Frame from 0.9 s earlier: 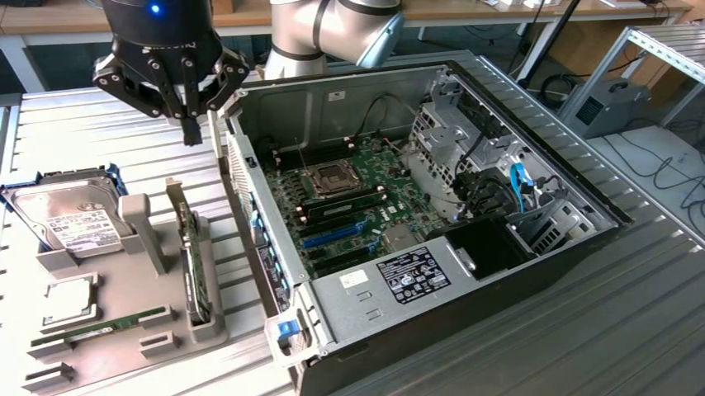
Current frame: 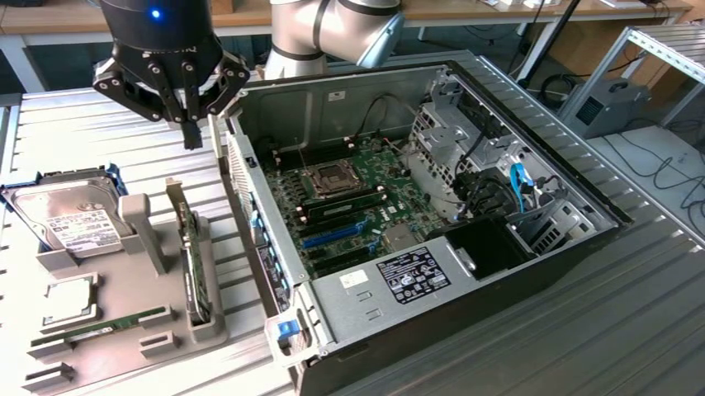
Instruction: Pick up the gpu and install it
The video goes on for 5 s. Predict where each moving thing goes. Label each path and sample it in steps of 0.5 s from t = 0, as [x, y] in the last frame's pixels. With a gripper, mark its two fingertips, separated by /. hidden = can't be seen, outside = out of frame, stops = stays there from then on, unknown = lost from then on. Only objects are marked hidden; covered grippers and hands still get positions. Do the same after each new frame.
gripper: [195, 143]/[195, 143] [195, 144]/[195, 144] [196, 145]/[195, 145] [196, 147]/[195, 147] [196, 147]/[195, 148] [197, 150]/[196, 150] [197, 154]/[197, 154] [199, 160]/[198, 160] stops

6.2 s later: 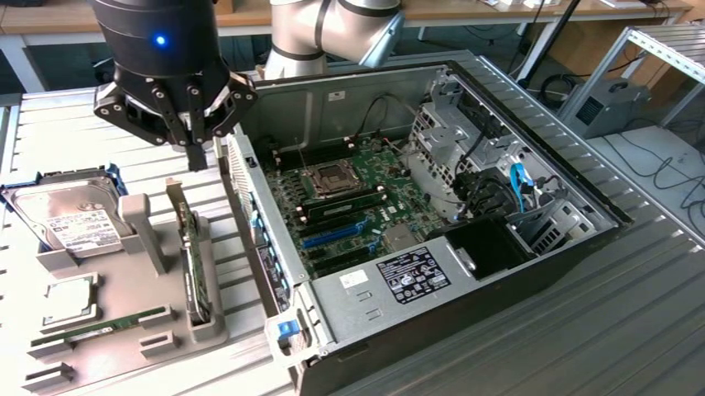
gripper: [200, 165]/[200, 165] [201, 166]/[200, 166] [201, 168]/[200, 168] [202, 170]/[201, 170] [202, 172]/[201, 172] [202, 173]/[202, 173] [203, 175]/[202, 175] [203, 177]/[203, 177] stops

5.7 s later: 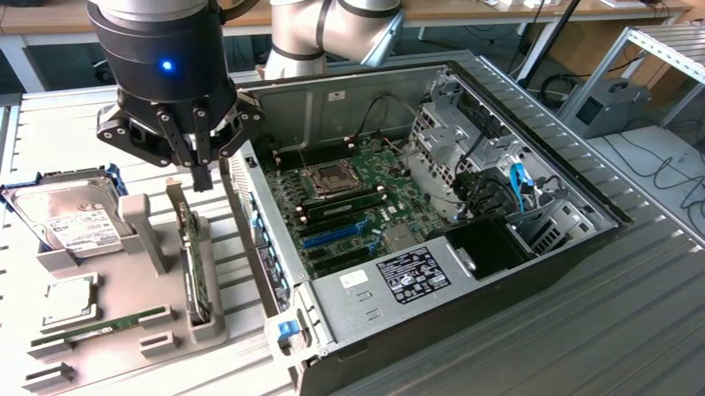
gripper: [206, 185]/[205, 185] [206, 186]/[206, 187] [207, 188]/[206, 189] [207, 190]/[207, 190] [208, 192]/[207, 192] [208, 194]/[208, 194] [209, 198]/[209, 198] [210, 201]/[210, 201] [211, 203]/[210, 203] stops

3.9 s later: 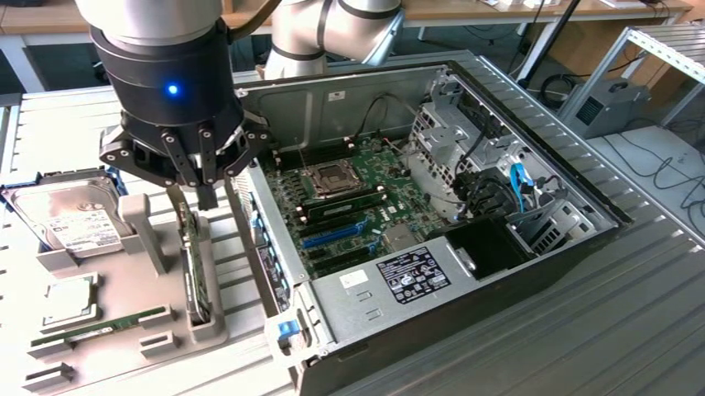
gripper: [211, 203]/[210, 203] [211, 205]/[211, 205] [212, 207]/[211, 207] [212, 209]/[212, 209] [213, 211]/[212, 212] [214, 213]/[213, 213] [214, 215]/[214, 216] stops

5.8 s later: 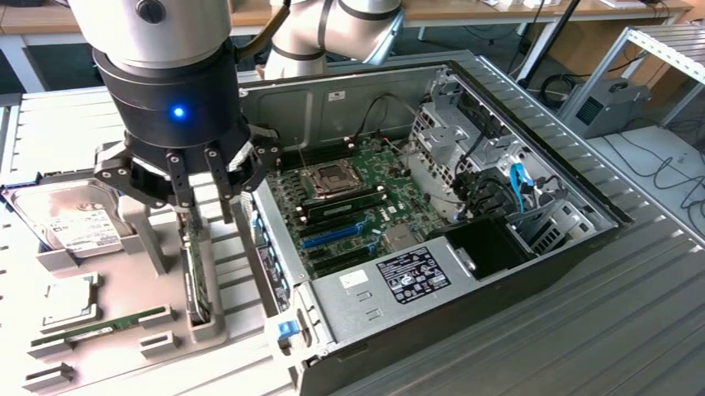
gripper: [225, 218]/[205, 222] [232, 216]/[197, 223] [229, 217]/[194, 225] [226, 220]/[190, 228] [225, 224]/[189, 231] [224, 226]/[189, 233] [223, 228]/[188, 235] [221, 230]/[186, 237] [220, 231]/[185, 239] stops

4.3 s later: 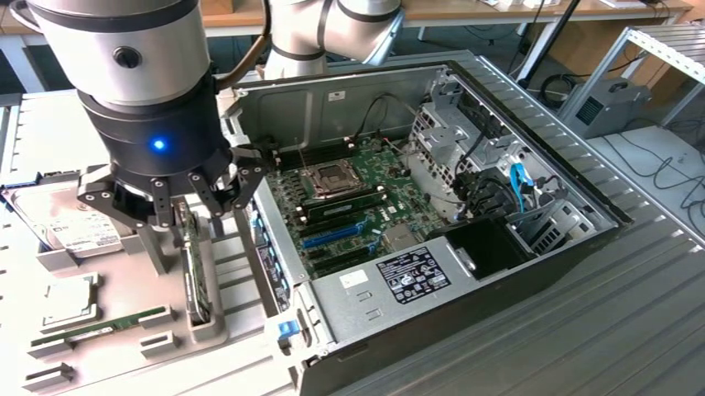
gripper: [219, 232]/[184, 240] [218, 234]/[183, 241] [218, 236]/[183, 244] [215, 239]/[181, 247] [212, 241]/[178, 248] [210, 241]/[176, 249] [209, 242]/[175, 249] [207, 243]/[173, 251] [206, 243]/[173, 250] stops

